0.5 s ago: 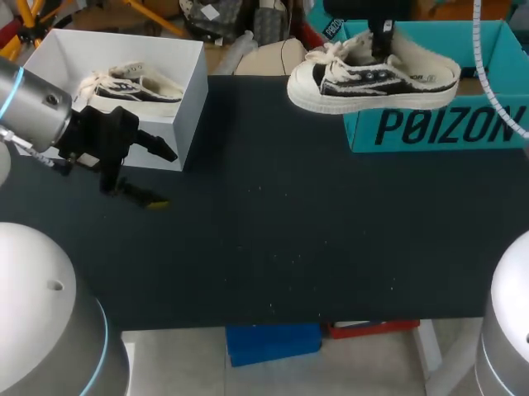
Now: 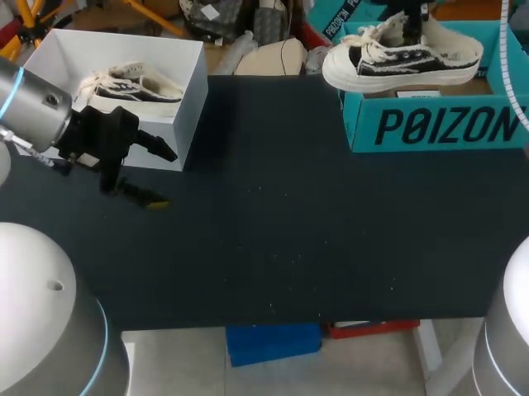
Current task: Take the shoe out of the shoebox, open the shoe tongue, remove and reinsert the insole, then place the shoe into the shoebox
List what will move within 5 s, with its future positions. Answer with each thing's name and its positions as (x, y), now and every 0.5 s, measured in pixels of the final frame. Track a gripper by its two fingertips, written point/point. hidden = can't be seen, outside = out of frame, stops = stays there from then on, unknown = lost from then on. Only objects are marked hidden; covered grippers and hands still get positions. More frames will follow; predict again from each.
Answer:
black and white canvas sneaker: (403, 55) (421, 55) (439, 55) (441, 68) (434, 88) (428, 103) (427, 108) stops
robot's left gripper: (175, 161)/(169, 200) (175, 161)/(169, 200) (175, 161)/(169, 200) (175, 161)/(169, 200) (175, 161)/(169, 200) (175, 161)/(169, 200) (175, 161)/(169, 200) (175, 161)/(169, 200) (175, 161)/(169, 200) (175, 161)/(169, 200) (164, 157)/(162, 193)
robot's right gripper: (407, 43)/(407, 42) (436, 29)/(436, 29) (451, 34)/(451, 33) (447, 65)/(447, 64) (437, 85)/(437, 85) (429, 104)/(429, 103) (428, 107)/(429, 96) (438, 85)/(442, 63) (435, 51)/(449, 29) (394, 57)/(424, 36) (360, 102)/(394, 79)

